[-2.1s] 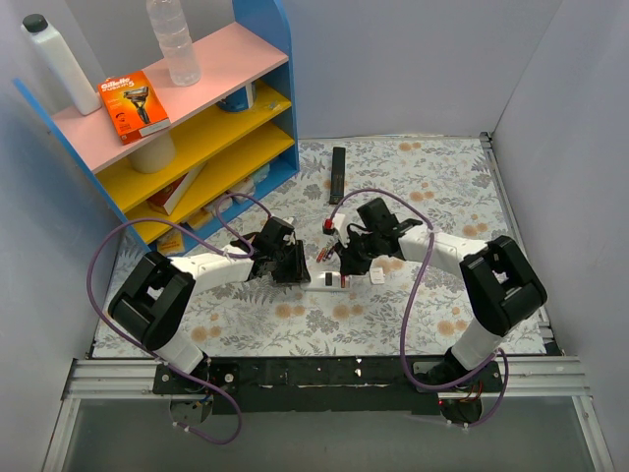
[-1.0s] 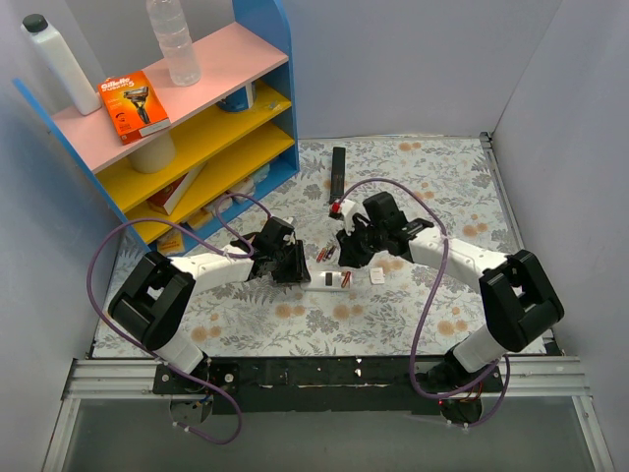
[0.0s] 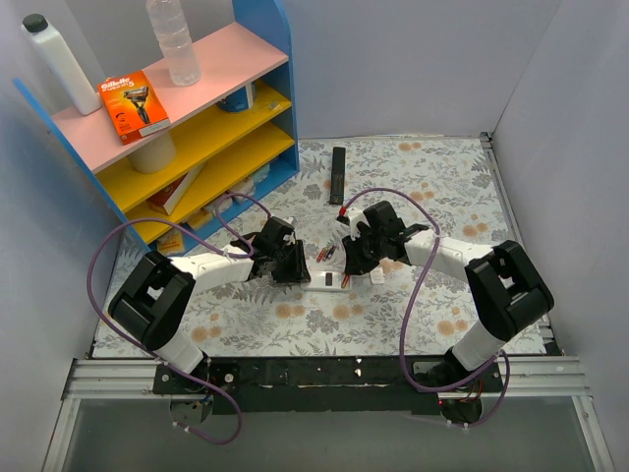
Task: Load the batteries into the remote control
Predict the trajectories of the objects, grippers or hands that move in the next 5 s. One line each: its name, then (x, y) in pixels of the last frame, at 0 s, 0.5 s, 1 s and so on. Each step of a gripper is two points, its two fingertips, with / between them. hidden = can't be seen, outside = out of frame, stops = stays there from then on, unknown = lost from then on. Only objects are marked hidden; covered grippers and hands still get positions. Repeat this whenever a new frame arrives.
robot's left gripper: (301, 280)/(310, 279) (301, 279)/(310, 278) (302, 279)/(310, 277) (302, 282)/(310, 280) (300, 281)/(311, 279) (283, 279)/(308, 272) (278, 279)/(305, 272) (276, 280)/(303, 272) (268, 279)/(294, 265) (264, 282)/(288, 266) (270, 284)/(291, 265)
robot's right gripper: (345, 272)/(347, 270) (343, 273)/(343, 273) (342, 273)/(342, 273) (342, 280)/(342, 280) (339, 269)/(345, 266) (342, 280)/(346, 278) (346, 283)/(349, 282) (344, 282)/(346, 281) (328, 283)/(341, 265) (335, 297)/(339, 273) (337, 294)/(338, 278)

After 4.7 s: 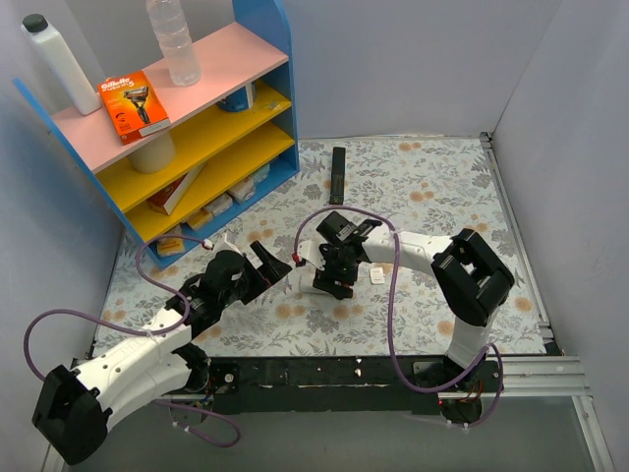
white remote control: (324, 284) (322, 285) (319, 285) (316, 278) (313, 266) (316, 263) (319, 268) (308, 271) (283, 275) (290, 284) (291, 286)
red battery: (345, 284) hidden hidden hidden (328, 269) (334, 266) (342, 268) (354, 274) (363, 279) stops
robot's left gripper: (266, 284)/(290, 267) (274, 288)/(293, 268) (294, 280)/(313, 268) (302, 287)/(312, 282) (305, 270)/(309, 269) (313, 258)/(319, 259) (325, 261)/(331, 264) (321, 262)/(327, 264) (287, 272)/(292, 271) (286, 285)/(291, 284) (285, 286)/(289, 285)
robot's right gripper: (337, 298)/(340, 276) (339, 298)/(340, 281) (331, 292)/(333, 275) (329, 294)/(330, 277) (330, 282)/(341, 262) (343, 281)/(362, 274) (346, 284)/(362, 285) (349, 282)/(361, 284) (358, 275)/(369, 278) (355, 273)/(363, 273) (355, 277)/(363, 274)

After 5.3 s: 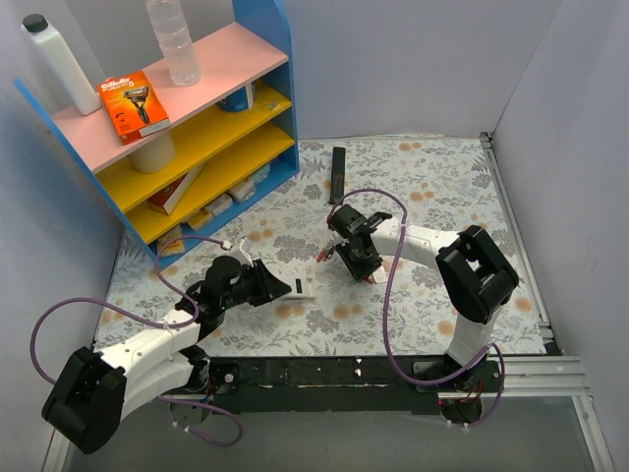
white remote control: (292, 288) (295, 288) (300, 271) (304, 243) (305, 235) (306, 234) (307, 233) (309, 233) (311, 232) (312, 238) (313, 242)
red battery: (369, 279) (366, 281) (356, 252) (333, 233) (329, 230) (329, 229) (330, 229) (332, 228) (333, 227) (335, 234) (337, 239)
robot's left gripper: (286, 289)/(290, 287) (288, 289)/(292, 288) (290, 275)/(293, 275) (297, 246)/(299, 246) (298, 240)/(299, 241) (298, 240)/(299, 241) (298, 237)/(299, 239) (299, 236)/(300, 237) (302, 238)/(302, 239) (302, 243)/(302, 245) (302, 245)/(302, 247)
robot's right gripper: (359, 279)/(367, 275) (359, 279)/(360, 278) (351, 252)/(352, 251) (330, 221)/(332, 220) (326, 222)/(327, 221) (326, 222)/(327, 221) (325, 220)/(330, 217) (317, 219)/(334, 208) (334, 230)/(351, 200) (340, 236)/(342, 220) (336, 237)/(338, 228)

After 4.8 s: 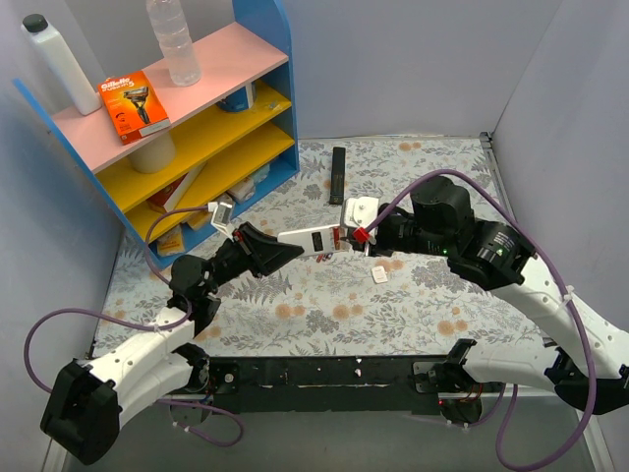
white remote control: (313, 241) (313, 243) (313, 243) (313, 243) (312, 242) (310, 241) (300, 244) (282, 256) (262, 268) (257, 267) (255, 265)
red battery: (336, 238) (338, 241) (338, 241) (337, 241) (336, 242) (333, 241) (322, 242) (300, 252) (277, 264) (272, 263) (270, 260)
robot's left gripper: (302, 244)/(302, 246) (303, 245)/(303, 248) (303, 246)/(303, 248) (302, 244)/(302, 246) (302, 243)/(302, 245) (301, 245)/(302, 247) (298, 243)/(299, 244) (272, 266)/(276, 264) (254, 274)/(258, 271) (251, 270)/(256, 267) (250, 268)/(255, 265)
robot's right gripper: (339, 237)/(341, 225) (336, 237)/(337, 228) (336, 234)/(336, 232) (336, 231)/(336, 231) (335, 231)/(335, 231) (332, 233)/(332, 233) (326, 240)/(326, 240) (326, 250)/(329, 242) (317, 254)/(324, 251) stops

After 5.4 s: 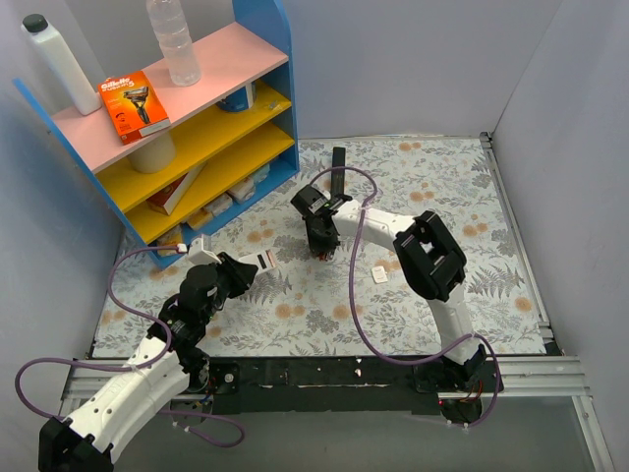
white remote control: (255, 264) (257, 262) (259, 261) (258, 261) (258, 261) (260, 260) (274, 258) (291, 258) (298, 259) (301, 262) (302, 264)
red battery: (269, 259) (273, 257) (275, 256) (273, 256) (273, 256) (276, 255) (291, 254) (310, 254) (318, 255) (320, 258) (321, 260)
robot's left gripper: (250, 268)/(255, 266) (254, 264)/(258, 262) (253, 264)/(257, 262) (253, 265)/(257, 263) (252, 265)/(256, 263) (252, 265)/(256, 263) (268, 265)/(271, 264) (286, 264)/(289, 263) (290, 264)/(291, 263) (293, 268)/(294, 267) (295, 271)/(296, 269)
robot's right gripper: (317, 254)/(322, 253) (319, 270)/(323, 268) (316, 269)/(324, 267) (321, 263)/(329, 260) (319, 256)/(323, 254) (322, 259)/(325, 258) (332, 267)/(334, 267) (329, 251)/(330, 251) (328, 269)/(329, 269) stops

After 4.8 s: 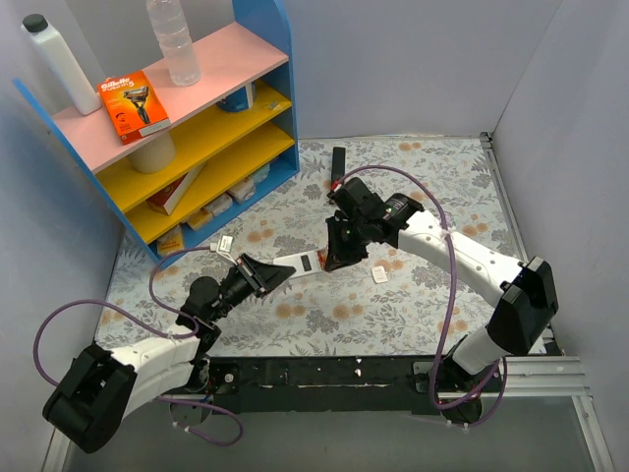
robot's right gripper: (328, 268)/(329, 268) (327, 269)/(330, 268) (324, 264)/(327, 264) (320, 264)/(328, 264) (320, 262)/(333, 261) (321, 254)/(335, 246) (342, 270)/(345, 253) (335, 272)/(335, 261) stops

